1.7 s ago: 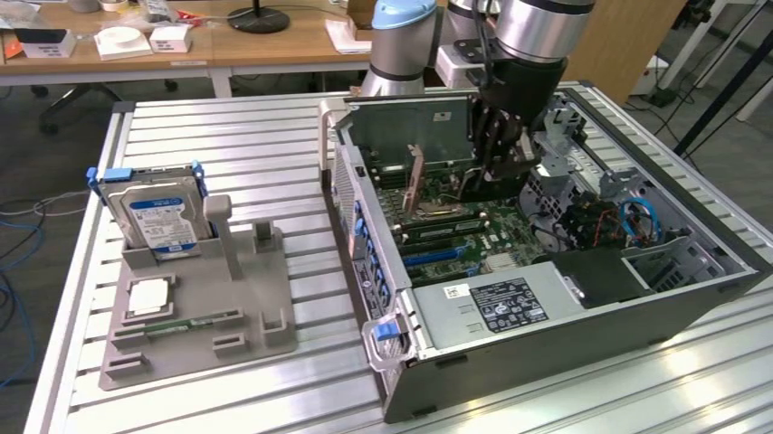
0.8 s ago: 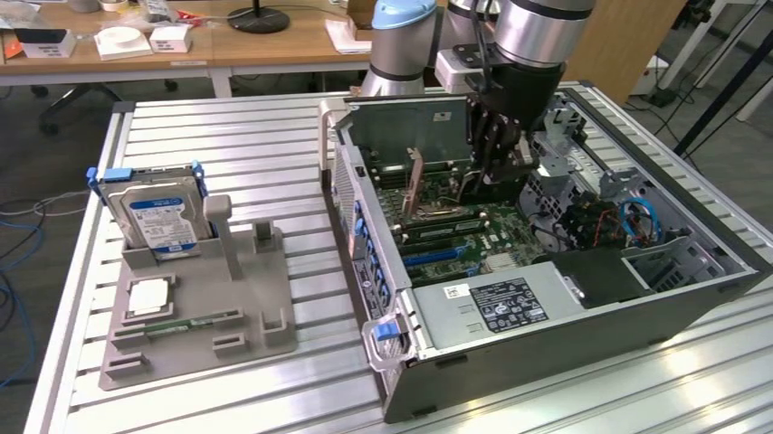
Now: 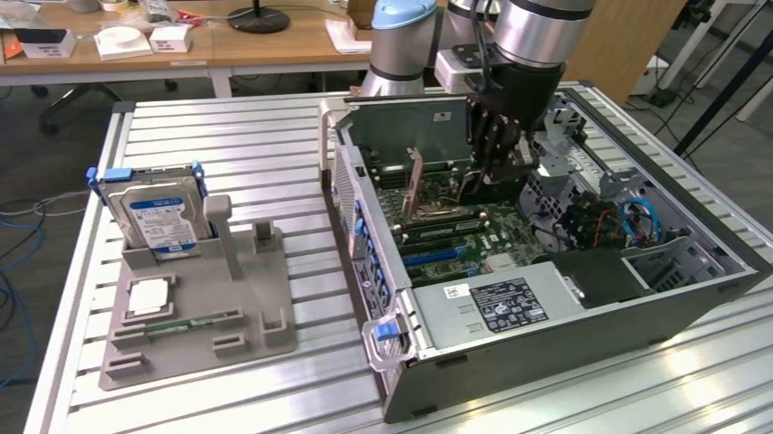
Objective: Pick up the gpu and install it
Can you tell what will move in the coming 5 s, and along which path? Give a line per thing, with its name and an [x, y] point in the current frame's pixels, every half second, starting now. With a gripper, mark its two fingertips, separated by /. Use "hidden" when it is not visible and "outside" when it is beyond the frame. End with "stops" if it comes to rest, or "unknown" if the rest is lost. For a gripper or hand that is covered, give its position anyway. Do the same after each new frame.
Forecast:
graphics card with metal bracket: [466, 188] [466, 190] [466, 191] [465, 193] [465, 195] [465, 196] [464, 198] [464, 198] [464, 198] [462, 201] [460, 205]
gripper: [475, 184]/[481, 193] [476, 184]/[481, 193] [475, 184]/[481, 193] [475, 187]/[480, 196] [474, 189]/[479, 198] [473, 192]/[478, 201] [472, 193]/[478, 202] [472, 193]/[478, 202] [472, 193]/[478, 202] [472, 195]/[477, 204] [470, 199]/[475, 208]

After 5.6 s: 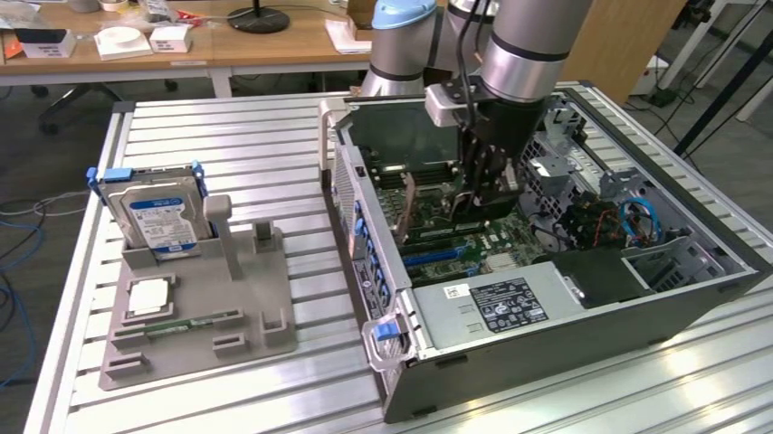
graphics card with metal bracket: [458, 210] [454, 214] [451, 217] [448, 219] [447, 221] [446, 222] [446, 222] [446, 223] [444, 226] [442, 228] [439, 231]
gripper: [467, 204]/[472, 213] [463, 207]/[467, 216] [459, 210]/[463, 219] [456, 213]/[461, 222] [454, 215]/[459, 224] [454, 217]/[458, 226] [454, 217]/[458, 226] [453, 218]/[458, 227] [453, 220]/[457, 229] [452, 224]/[456, 233] [448, 226]/[452, 236]

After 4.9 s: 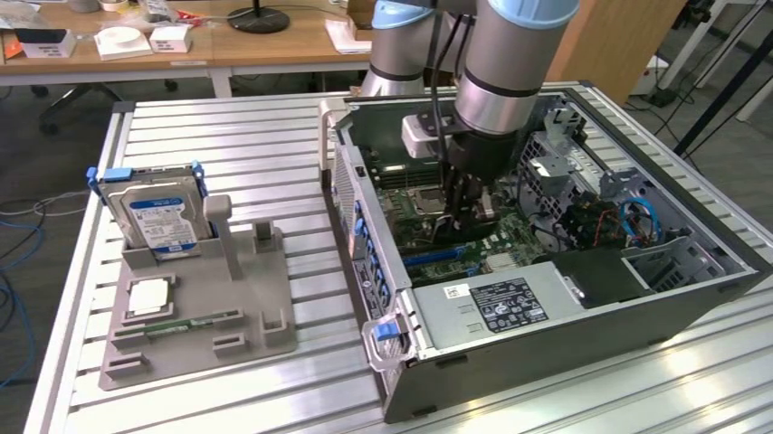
graphics card with metal bracket: [440, 230] [437, 233] [434, 235] [432, 236] [432, 237] [432, 239] stops
gripper: [449, 226]/[453, 235] [444, 228]/[448, 238] [443, 230]/[447, 239] [441, 232]/[445, 241] [441, 233]/[445, 243] [440, 235]/[444, 244] stops

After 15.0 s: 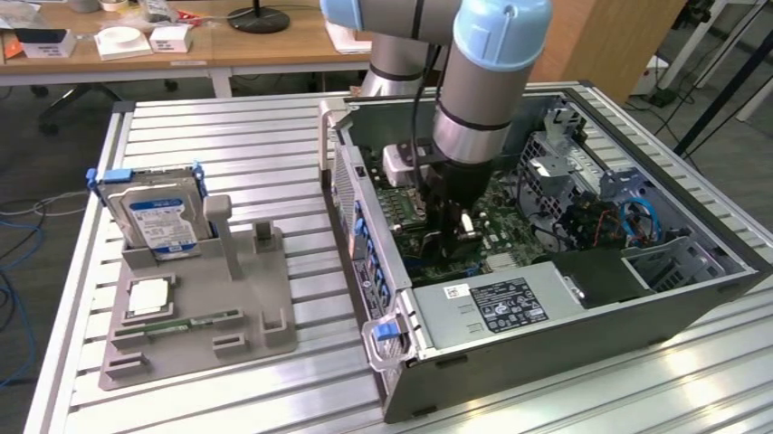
gripper: [431, 234]/[442, 260] [434, 223]/[446, 250] [436, 217]/[448, 243] [438, 224]/[445, 239] [441, 229]/[443, 234] stops

